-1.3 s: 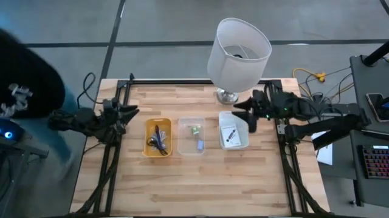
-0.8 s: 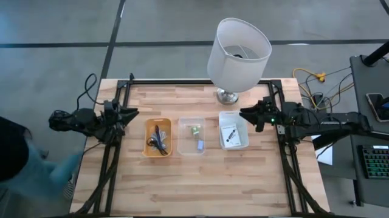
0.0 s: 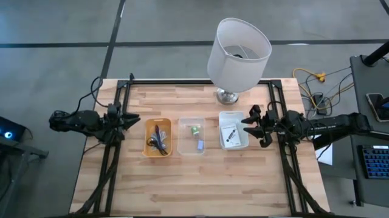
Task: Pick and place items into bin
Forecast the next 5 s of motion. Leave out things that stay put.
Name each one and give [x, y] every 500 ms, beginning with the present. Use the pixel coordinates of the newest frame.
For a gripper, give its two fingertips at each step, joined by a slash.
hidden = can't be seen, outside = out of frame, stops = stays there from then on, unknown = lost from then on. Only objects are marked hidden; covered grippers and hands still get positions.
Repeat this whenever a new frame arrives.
robot's right gripper: [242, 128]/[240, 122] [245, 129]/[243, 123] [244, 128]/[242, 122] [245, 127]/[243, 121] [265, 121]/[262, 115] [267, 122]/[269, 114] stops

